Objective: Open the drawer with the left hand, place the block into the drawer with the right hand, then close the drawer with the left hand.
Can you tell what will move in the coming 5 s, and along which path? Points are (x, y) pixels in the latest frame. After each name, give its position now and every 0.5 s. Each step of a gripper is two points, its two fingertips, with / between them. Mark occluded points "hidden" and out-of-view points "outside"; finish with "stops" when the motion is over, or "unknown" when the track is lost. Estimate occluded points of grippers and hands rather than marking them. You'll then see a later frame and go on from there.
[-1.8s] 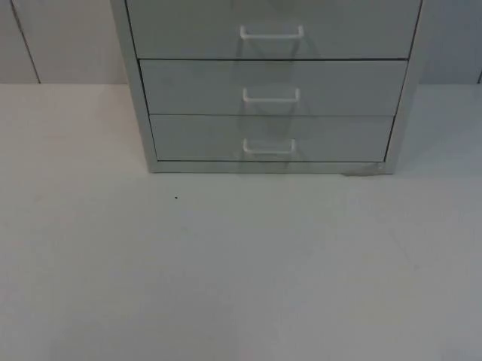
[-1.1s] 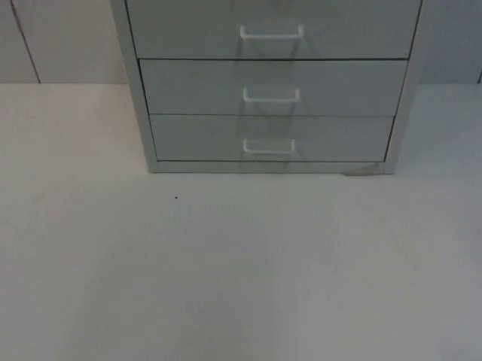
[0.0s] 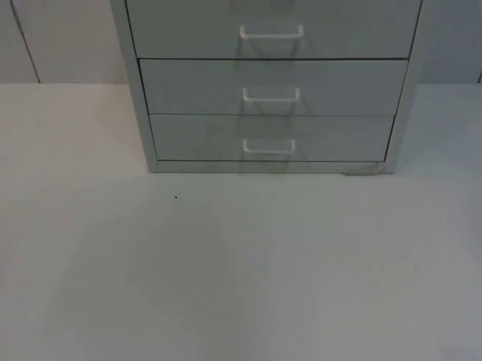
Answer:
grey drawer with white handle: (271, 138) (271, 138) (271, 138) (271, 138) (271, 138) (271, 138) (271, 138) (271, 140) (270, 144) (270, 148) (269, 158)
robot's left gripper: outside (9, 141)/(75, 163) (205, 182)/(225, 209) (242, 183)/(243, 227) (277, 162)/(275, 202) (265, 157)/(264, 195) (276, 150)/(275, 187) (268, 150)/(268, 184) (268, 163)/(268, 166) (268, 169)/(268, 172) (266, 215)/(266, 218)

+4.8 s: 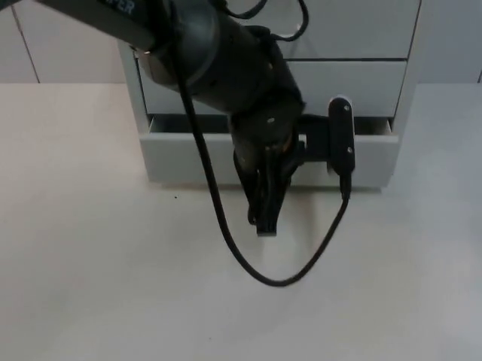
grey drawer with white handle: (270, 150) (268, 170) (267, 188) (268, 196) stops
robot's left gripper: (267, 188)/(267, 192) (263, 255)/(264, 259) (260, 279)/(260, 283) (269, 289)/(269, 293) (270, 285)/(272, 338) (266, 255)/(263, 311) (261, 106)/(280, 170) outside/(234, 37) outside outside outside

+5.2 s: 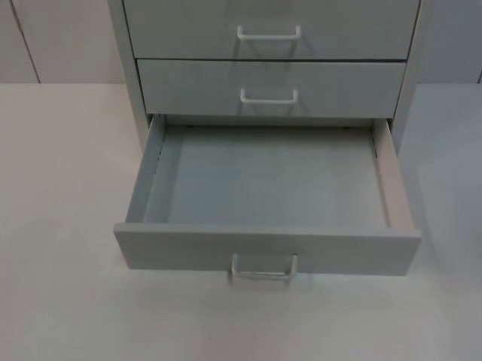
blue block: hidden hidden hidden hidden hidden hidden hidden hidden (390, 183) (331, 198) (322, 207)
robot's right gripper: outside outside outside outside outside outside outside outside (376, 187)/(417, 180) (309, 198)/(345, 197) (301, 214)/(340, 212)

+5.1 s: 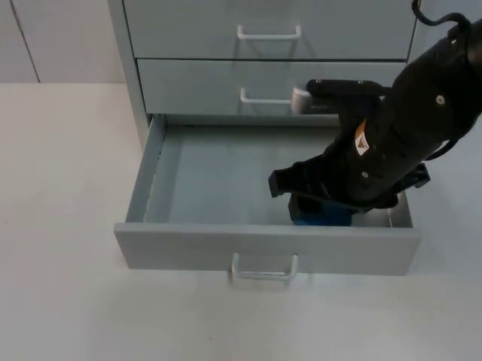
robot's left gripper: outside outside outside outside outside outside outside (98, 139)/(98, 139) (213, 227)/(213, 227) (238, 265)/(238, 265) (220, 260)/(220, 260)
robot's right gripper: (299, 212)/(339, 210) (321, 144)/(367, 143) (434, 115)/outside outside outside stops

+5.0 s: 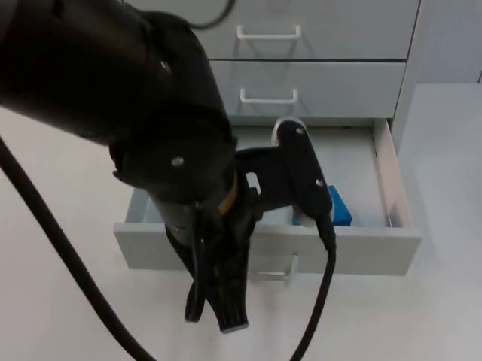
grey drawer with white handle: (268, 197) (268, 197) (267, 185) (269, 160) (269, 143) (270, 139) stops
blue block: (322, 208) (322, 208) (319, 190) (319, 156) hidden hidden hidden hidden hidden hidden hidden
robot's left gripper: (220, 260)/(220, 260) (235, 254)/(235, 254) (242, 230)/(242, 230) (230, 173)/(230, 173) (235, 138)/(235, 138) (234, 139)/(234, 139) (260, 149)/(260, 149) (227, 67)/(227, 67) outside outside outside

